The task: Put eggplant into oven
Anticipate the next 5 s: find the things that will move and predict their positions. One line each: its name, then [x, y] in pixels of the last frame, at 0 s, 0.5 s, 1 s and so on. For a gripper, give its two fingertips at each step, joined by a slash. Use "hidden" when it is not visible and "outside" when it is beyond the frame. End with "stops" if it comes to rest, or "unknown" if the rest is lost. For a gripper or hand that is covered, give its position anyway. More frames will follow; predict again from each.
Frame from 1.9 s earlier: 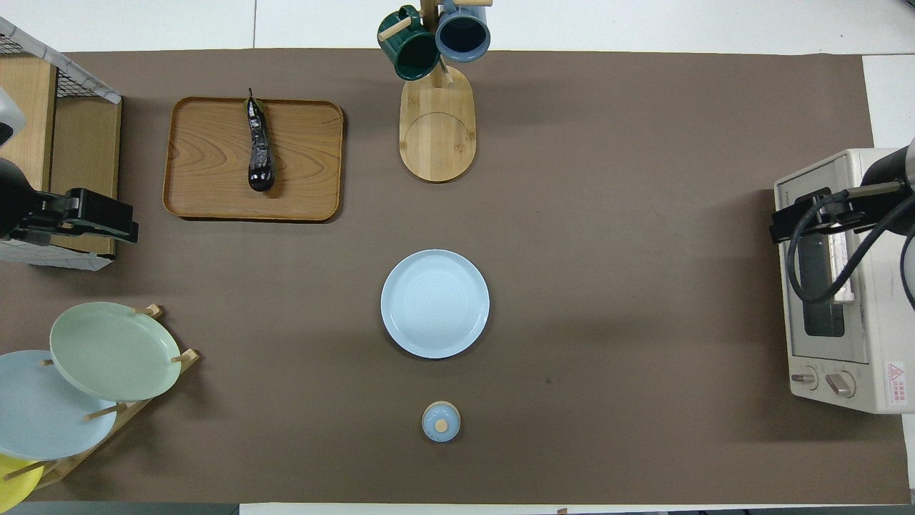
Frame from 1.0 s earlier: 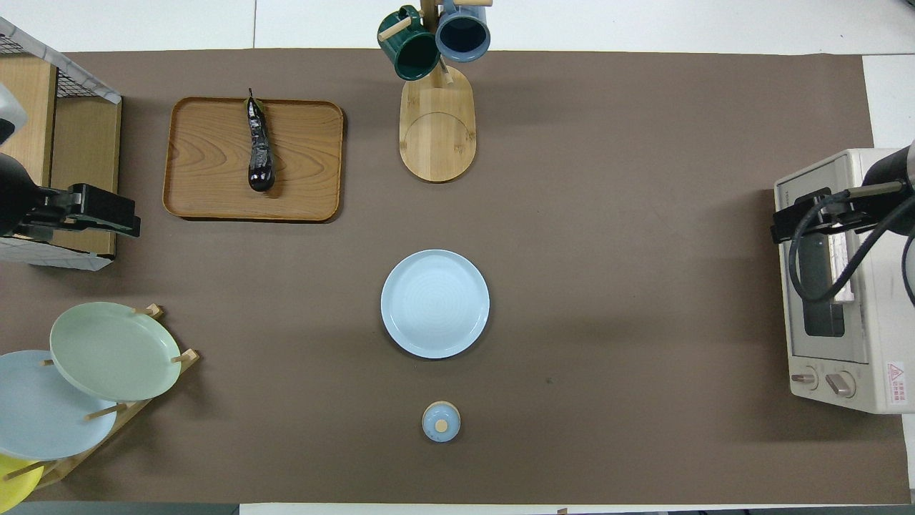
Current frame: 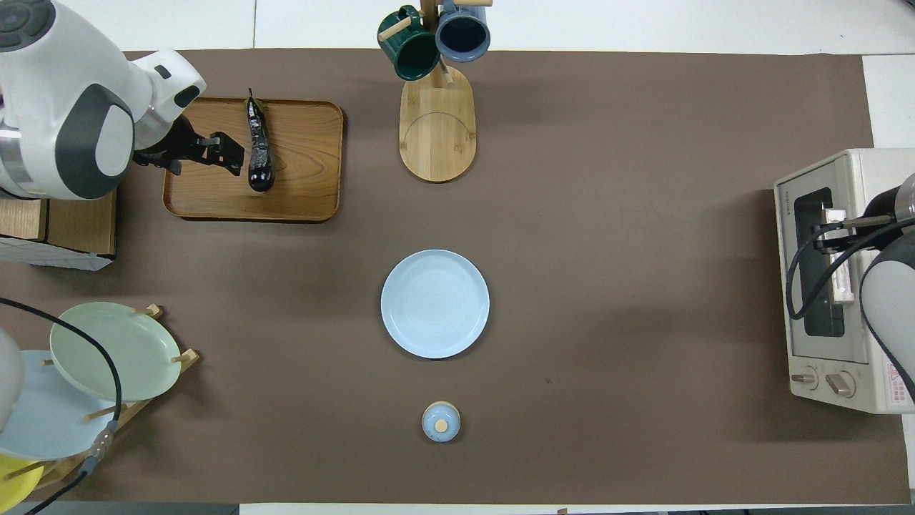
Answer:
dark purple eggplant: [260, 146] [260, 146] [260, 146] [260, 146] [259, 145] [270, 152] [328, 187] [402, 244] [422, 272] [431, 283] [432, 286]
oven door with glass window: [821, 262] [821, 262] [821, 262] [794, 261] [769, 262] [752, 266] [745, 268] stops
robot's left gripper: [232, 167]/[177, 167] [251, 151]/[200, 149] [271, 152]/[223, 150] [281, 162]/[234, 159] [277, 165]/[252, 164] [278, 156]/[255, 156] [345, 210]/[319, 211] [428, 266]/[404, 266] [439, 294]/[417, 293] [444, 302]/[421, 301] [443, 283]/[391, 282]
robot's right gripper: [828, 245]/[827, 245] [841, 257]/[840, 257] [847, 262]/[846, 262] [801, 259]/[801, 259] [745, 254]/[744, 254] [706, 254]/[706, 254] [691, 257]/[690, 257] [685, 259]/[684, 259] [663, 263]/[663, 263] [654, 265]/[623, 264] [660, 261]/[617, 264]

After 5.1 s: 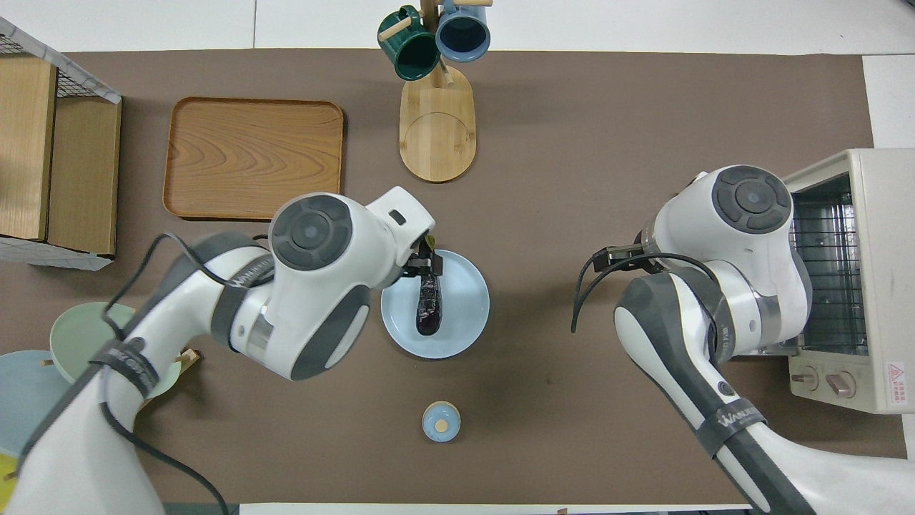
dark purple eggplant: [429, 288] [432, 286] [432, 286] [432, 286] [432, 286] [433, 294] [496, 300] [608, 240] hidden hidden hidden
light blue plate: [435, 303] [435, 303] [435, 303] [435, 303] [435, 303] [438, 312] [493, 302] [605, 255] hidden [799, 253] [811, 260]
robot's left gripper: [423, 266]/[368, 266] [286, 196]/[222, 200] [203, 218]/[129, 221] [175, 229]/[98, 233] [160, 241]/[79, 245] [157, 245]/[78, 250] [161, 246]/[82, 250] [161, 245]/[82, 250] [163, 243]/[85, 247] [164, 245]/[86, 250] [167, 248]/[89, 253]
robot's right gripper: [659, 261]/[606, 266] [566, 269]/[508, 276] [411, 304]/[353, 307] [396, 302]/[347, 306] [404, 319]/[372, 322] [393, 330]/[386, 331] [430, 316]/[429, 316] [554, 276]/[552, 276] [698, 264]/[697, 265] [740, 268]/[739, 268] [767, 284]/[766, 285]

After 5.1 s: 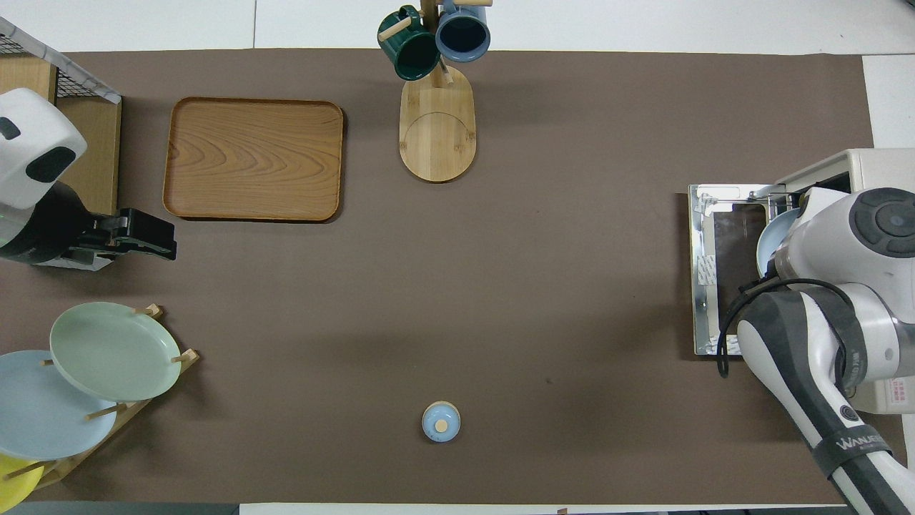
oven door with glass window: [739, 269] [739, 269] [739, 269] [739, 269] [739, 269] [739, 269] [739, 269] [744, 268] [778, 263] [813, 261] [821, 262]
robot's right gripper: [767, 285]/[765, 285] [777, 287]/[775, 287] [779, 284]/[759, 293] [717, 265]/[711, 268] [654, 267]/[653, 267] [672, 266]/[670, 267] [683, 263]/[682, 263] [687, 260]/[687, 260] [736, 237]/[735, 237] [833, 230]/[832, 231] [850, 231]/[850, 232]

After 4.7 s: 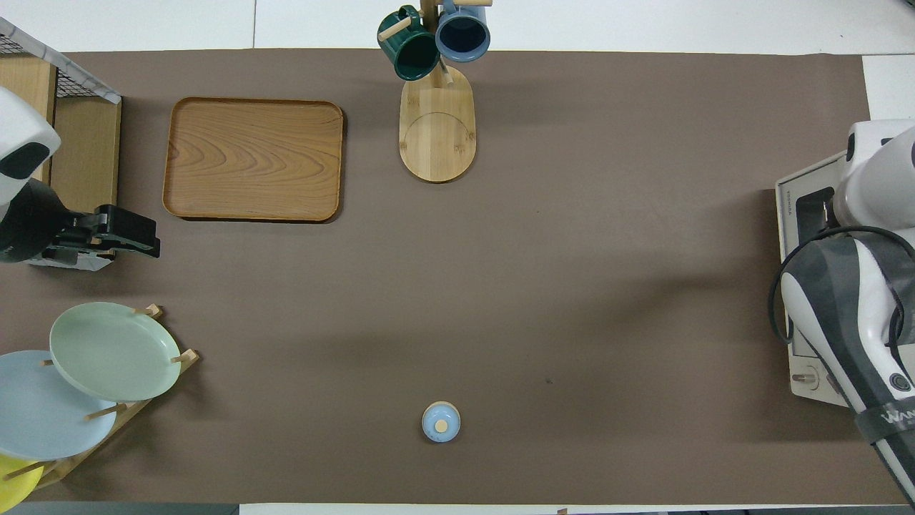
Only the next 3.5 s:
robot's right gripper: [834, 230]/[834, 230] [867, 232]/[865, 233] [864, 230]/[851, 237] [866, 238]/[824, 251] [865, 225]/[794, 247] [874, 231]/[797, 247] stops

